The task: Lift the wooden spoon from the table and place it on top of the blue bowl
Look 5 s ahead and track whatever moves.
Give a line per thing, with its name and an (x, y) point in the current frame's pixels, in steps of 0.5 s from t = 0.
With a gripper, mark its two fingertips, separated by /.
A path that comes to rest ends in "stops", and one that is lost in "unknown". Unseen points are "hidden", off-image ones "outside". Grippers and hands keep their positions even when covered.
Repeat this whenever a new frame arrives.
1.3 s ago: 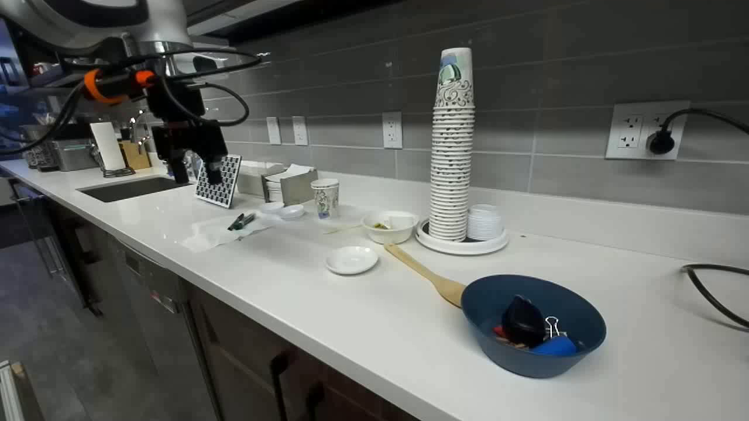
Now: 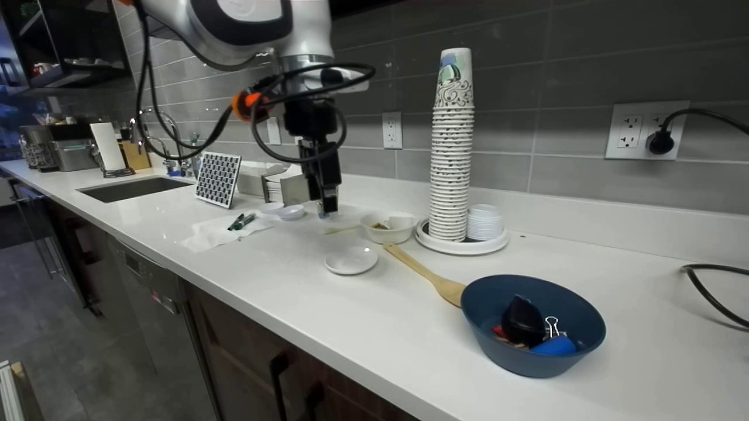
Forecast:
wooden spoon: (433, 278) (433, 278) (433, 278) (433, 278) (433, 278) (433, 278) (432, 279) (429, 280) (426, 281) (425, 282) (418, 257)
gripper: (330, 211)/(317, 201) (336, 212)/(324, 202) (344, 230)/(348, 217) (366, 244)/(376, 230) (354, 251)/(375, 238) (384, 257)/(412, 242) (411, 265)/(445, 249) (414, 281)/(450, 268) (409, 280)/(427, 275) (411, 279)/(420, 277) (400, 253)/(408, 252)

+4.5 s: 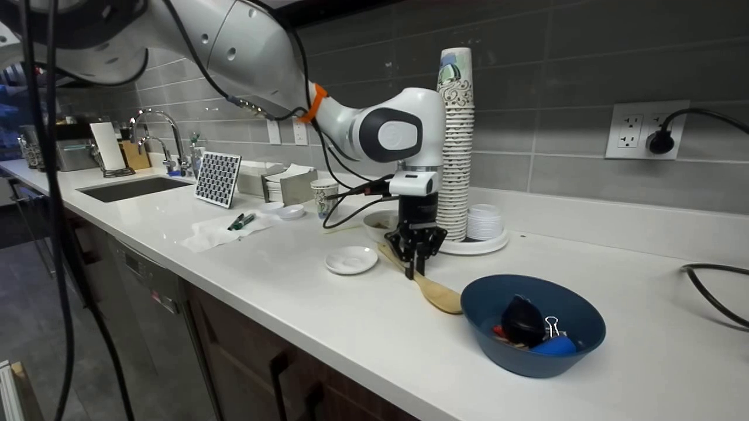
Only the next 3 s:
wooden spoon: (425, 282) (418, 254) (414, 207) (490, 242) (570, 276) (590, 298) (610, 319)
gripper: (410, 279)/(419, 277) (398, 250)/(406, 249) (394, 203)/(403, 202) (461, 235)/(472, 232) (531, 259)/(545, 255) (541, 294)/(552, 288) (563, 309)/(576, 298)

